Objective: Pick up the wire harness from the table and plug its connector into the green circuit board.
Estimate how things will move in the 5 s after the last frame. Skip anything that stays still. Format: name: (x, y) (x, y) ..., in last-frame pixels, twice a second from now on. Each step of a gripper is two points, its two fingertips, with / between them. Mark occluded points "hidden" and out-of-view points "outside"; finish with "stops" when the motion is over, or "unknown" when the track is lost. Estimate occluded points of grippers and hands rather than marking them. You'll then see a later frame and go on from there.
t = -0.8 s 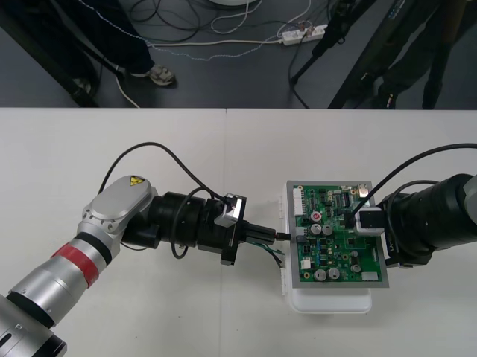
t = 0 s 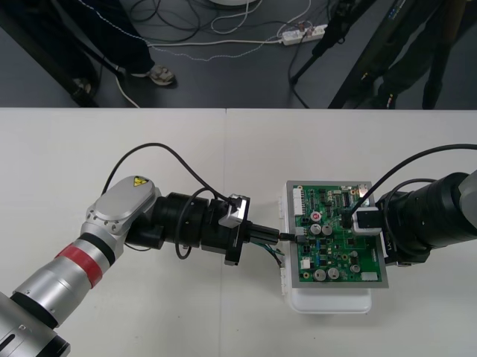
robot's left gripper: (273, 243)/(273, 242) (274, 245)/(274, 244) (275, 245)/(276, 244) (278, 244)/(278, 242) (282, 245)/(282, 243) (282, 245)/(282, 243) (279, 263)/(284, 224) (275, 265)/(280, 217) (239, 265)/(248, 216) (191, 254)/(200, 203) (135, 248)/(145, 193)
robot's right gripper: (378, 256)/(370, 210) (378, 256)/(370, 210) (378, 256)/(370, 210) (378, 256)/(370, 210) (378, 256)/(370, 210) (378, 256)/(370, 210) (378, 256)/(370, 210) (379, 254)/(371, 209) (401, 247)/(391, 201) (423, 243)/(413, 194) (429, 238)/(417, 184)

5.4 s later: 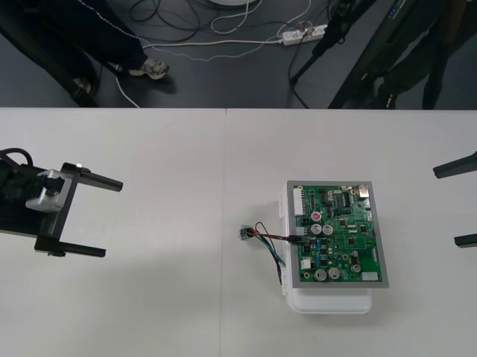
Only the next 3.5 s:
robot's left gripper: (99, 253)/(116, 195) (73, 259)/(96, 199) (66, 269)/(93, 205) (61, 279)/(91, 214) stops
robot's right gripper: (454, 235)/(436, 175) outside/(456, 172) outside/(456, 170) (476, 255)/(450, 190) (475, 268)/(447, 203) (474, 277)/(445, 211) stops

